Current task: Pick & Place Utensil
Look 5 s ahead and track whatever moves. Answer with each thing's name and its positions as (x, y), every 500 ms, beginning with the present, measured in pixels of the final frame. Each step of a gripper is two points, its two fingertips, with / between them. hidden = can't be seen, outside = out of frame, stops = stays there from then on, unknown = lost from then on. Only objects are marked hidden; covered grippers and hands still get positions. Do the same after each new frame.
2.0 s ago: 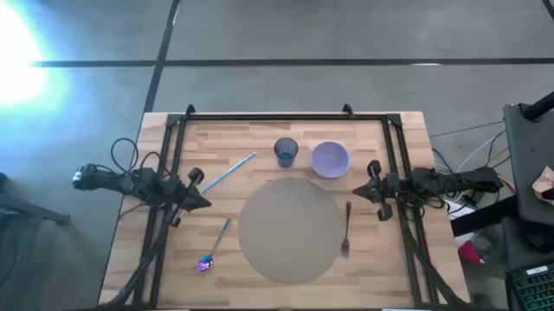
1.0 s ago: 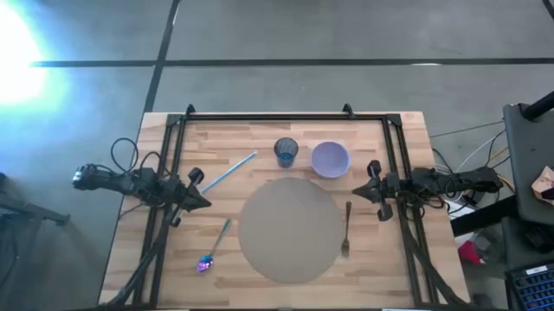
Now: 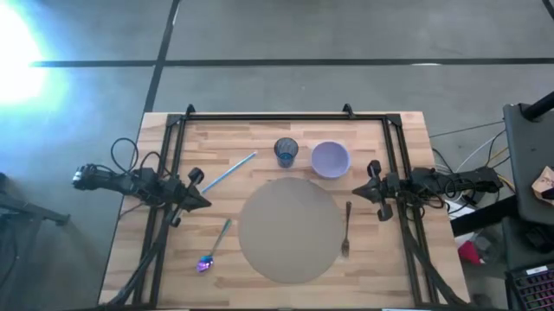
robot's right gripper: (352, 192)/(352, 192) (352, 192)/(352, 192) (352, 192)/(352, 192) (352, 192)/(352, 192) (352, 192)/(352, 192) (352, 192)/(352, 192) (352, 192)/(352, 192) (352, 192)/(352, 192) (353, 191)/(353, 191) (353, 181)/(352, 180) (361, 171)/(361, 164)

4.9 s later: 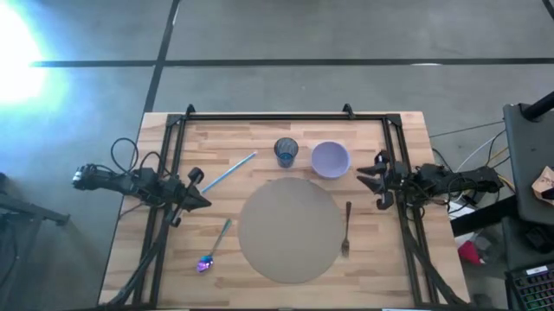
purple bowl: (331, 160) (331, 160) (331, 160) (331, 160) (331, 160) (331, 160) (331, 160) (336, 162) (331, 180) (305, 207) (293, 225)
robot's right gripper: (357, 175)/(357, 169) (369, 154)/(372, 142) (362, 158)/(366, 146) (349, 171)/(350, 160) (339, 179)/(338, 168) (334, 184)/(332, 174) (333, 182)/(333, 179) (338, 181)/(338, 181) (337, 204)/(337, 204) (317, 229)/(317, 229) (310, 242)/(310, 242)

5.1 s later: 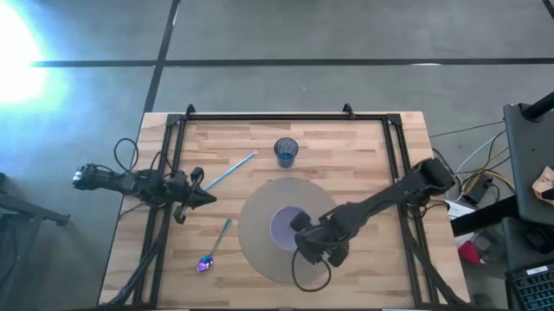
robot's left gripper: (216, 201)/(216, 201) (216, 201)/(216, 201) (216, 201)/(216, 201) (216, 201)/(216, 201) (216, 201)/(216, 201) (217, 195)/(216, 198) (215, 174)/(214, 182) (220, 162)/(222, 169) (241, 158)/(243, 167) (257, 148)/(258, 157) (272, 141)/(273, 149)
robot's right gripper: (308, 246)/(308, 246) (307, 248)/(307, 248) (306, 245)/(306, 245) (307, 246)/(305, 245) (310, 247)/(305, 241) (319, 242)/(313, 234) (332, 222)/(329, 216) (335, 213)/(333, 206) stops

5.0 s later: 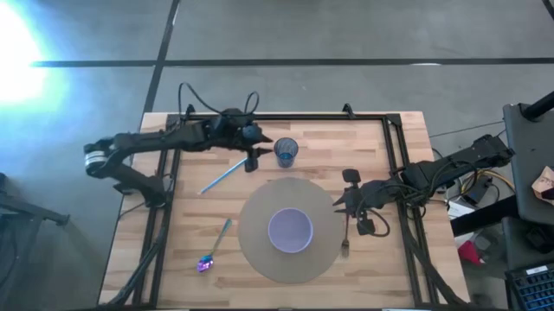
blue translucent cup: (286, 152) (286, 152) (286, 152) (285, 152) (283, 150) (280, 149) (270, 153) (258, 163) (246, 175) (240, 182) (241, 183)
robot's left gripper: (272, 141)/(273, 149) (280, 144)/(280, 152) (282, 151)/(281, 158) (282, 153)/(281, 161) (282, 155)/(281, 163) (279, 156)/(279, 156) (270, 160)/(270, 160) (257, 172)/(257, 172) (241, 187)/(241, 187) (239, 190)/(239, 190) (240, 192)/(240, 192)

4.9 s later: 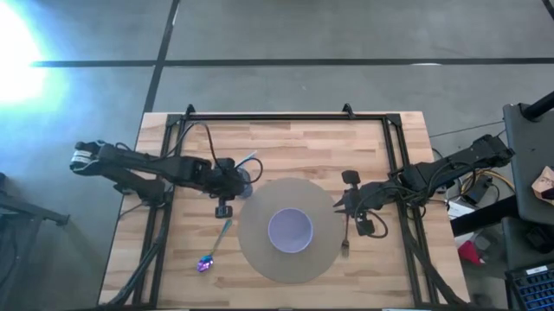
robot's left gripper: (241, 192)/(241, 193) (241, 193)/(241, 194) (241, 194)/(241, 194) (239, 194)/(239, 194) (240, 195)/(240, 195) (239, 194)/(239, 198) (239, 191)/(239, 200) (238, 187)/(238, 197) (245, 181)/(244, 191) stops
robot's right gripper: (335, 211)/(334, 208) (334, 212)/(333, 208) (334, 211)/(334, 208) (335, 212)/(334, 208) (334, 212)/(334, 208) (334, 212)/(334, 208) (335, 213)/(334, 208) (335, 212)/(334, 208) (342, 222)/(341, 218) (350, 230)/(350, 227) (348, 226)/(352, 224)

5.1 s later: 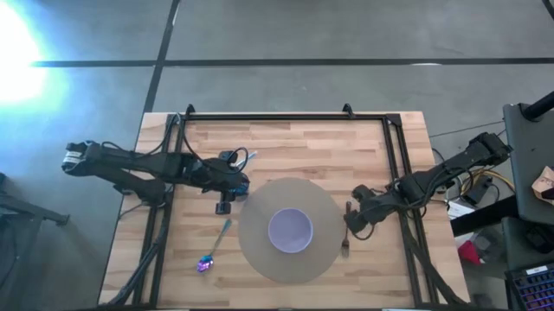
robot's right gripper: (347, 225)/(351, 223) (344, 227)/(349, 224) (351, 206)/(356, 204) (348, 205)/(351, 201) (341, 219)/(348, 214) (340, 224)/(348, 218) (348, 227)/(356, 222) (344, 229)/(352, 225) (344, 230)/(352, 225) (345, 230)/(352, 226) (345, 232)/(350, 229)

